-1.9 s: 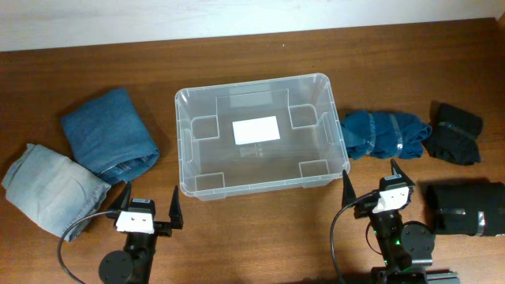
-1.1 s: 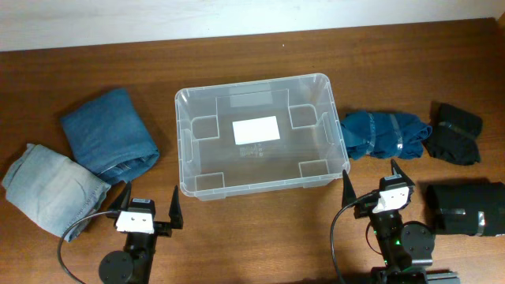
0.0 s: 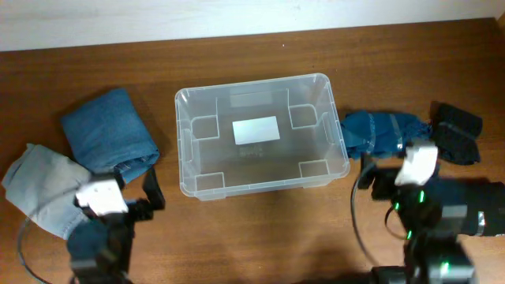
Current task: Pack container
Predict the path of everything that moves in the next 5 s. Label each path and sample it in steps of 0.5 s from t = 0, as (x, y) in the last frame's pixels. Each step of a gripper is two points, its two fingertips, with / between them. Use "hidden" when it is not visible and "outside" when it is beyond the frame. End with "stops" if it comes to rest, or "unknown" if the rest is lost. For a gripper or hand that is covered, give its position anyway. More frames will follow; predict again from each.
blue taped cloth bundle: (385, 135) (385, 135) (380, 130) (388, 110) (285, 100) (236, 140) (232, 149) stops
large black taped cloth bundle: (467, 209) (467, 209) (467, 209) (467, 209) (467, 209) (467, 209) (467, 209) (466, 208) (458, 198) (451, 122) (329, 132)
left gripper: (113, 170)/(151, 166) (115, 117)/(150, 136) (116, 106)/(150, 130) (116, 106)/(150, 130) (88, 116)/(123, 134) (80, 118)/(116, 135) (79, 116)/(114, 132) stops
right gripper: (364, 154)/(413, 142) (403, 119)/(424, 143) (395, 123)/(391, 142) (406, 103)/(398, 121) (300, 88)/(298, 113) (243, 121)/(243, 146) (433, 114)/(430, 145) (465, 175)/(463, 205) (452, 189)/(449, 215) (450, 114)/(447, 140) (325, 117)/(327, 145)

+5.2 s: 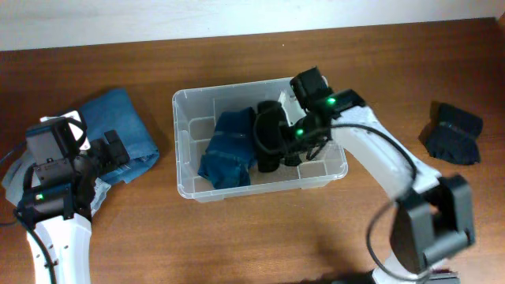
large black taped cloth bundle: (280, 136) (283, 139) (285, 141) (288, 143) stops
small black taped cloth bundle: (454, 134) (454, 134) (454, 134) (454, 134) (455, 115) (393, 95) (286, 103) (249, 135) (209, 132) (209, 139) (213, 140)
right gripper: (275, 118)/(279, 147) (339, 118)/(340, 145) (404, 118)/(401, 144) (469, 118)/(462, 142) (473, 104)/(467, 125) (407, 88)/(405, 108) (285, 95)/(288, 116) (243, 121)/(249, 142) (210, 122)/(218, 143) (205, 125)/(215, 146) (246, 101)/(253, 127)

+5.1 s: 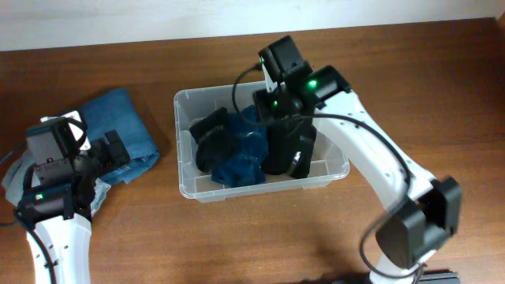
folded light blue jeans: (55, 191) (55, 191) (55, 191) (55, 191) (56, 190) (64, 186) (81, 179) (62, 115) (195, 124) (301, 132) (295, 135)
folded dark blue jeans: (110, 136) (110, 136) (110, 136) (110, 136) (111, 136) (114, 134) (123, 129) stops
left gripper: (78, 115)/(113, 131) (78, 115)/(113, 131) (54, 140)/(84, 153) (15, 192)/(29, 204) (51, 201)/(43, 227) (58, 188)/(48, 211) (69, 185)/(62, 199) (52, 117)/(47, 131) (188, 119)/(185, 131) (295, 117)/(295, 128) (232, 87)/(244, 109)
right gripper: (256, 95)/(263, 122) (252, 101)/(261, 126) (269, 97)/(277, 121) (309, 80)/(311, 108) (309, 81)/(310, 109) (308, 81)/(310, 110) (308, 82)/(309, 110) (322, 77)/(324, 106) (369, 71)/(365, 103) (406, 67)/(398, 101) (406, 67)/(397, 101)

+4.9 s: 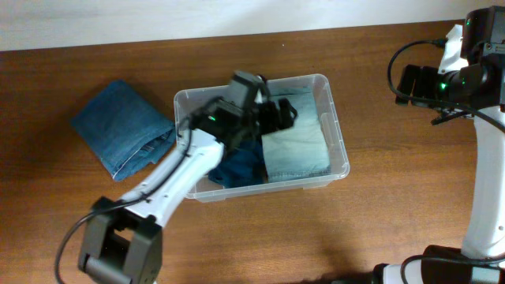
folded dark blue jeans: (123, 129) (123, 129) (125, 128) (135, 122) (169, 129) (204, 135) (227, 140) (227, 140) (233, 145) stops
left gripper: (286, 100)/(294, 122) (111, 67)/(127, 90) (115, 127)/(103, 158) (125, 130)/(119, 139) (160, 127)/(157, 142) (195, 124)/(195, 145) (219, 115)/(221, 140) (221, 93)/(222, 118) (206, 83)/(209, 111) (143, 68)/(158, 97) (99, 110)/(134, 127)
right gripper: (406, 67)/(398, 101) (406, 67)/(397, 101) (406, 67)/(397, 101) (406, 67)/(397, 101) (406, 67)/(397, 101) (406, 67)/(397, 102) (406, 67)/(397, 102) (406, 67)/(397, 102) (393, 65)/(385, 99) (357, 73)/(364, 97) (359, 114)/(393, 103)

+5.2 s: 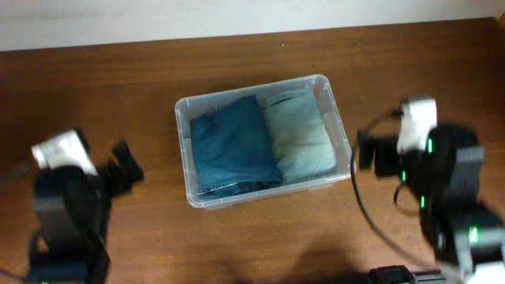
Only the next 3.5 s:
left gripper: (79, 129)/(122, 141) (109, 196)/(144, 215) (109, 196)/(144, 215) (109, 196)/(144, 215) (109, 195)/(144, 214) (113, 197)/(146, 198) (114, 189)/(160, 184) (116, 186)/(164, 182)
right gripper: (361, 133)/(406, 106) (357, 170)/(398, 151) (358, 174)/(403, 169) (351, 170)/(398, 164) (346, 168)/(395, 161) stops

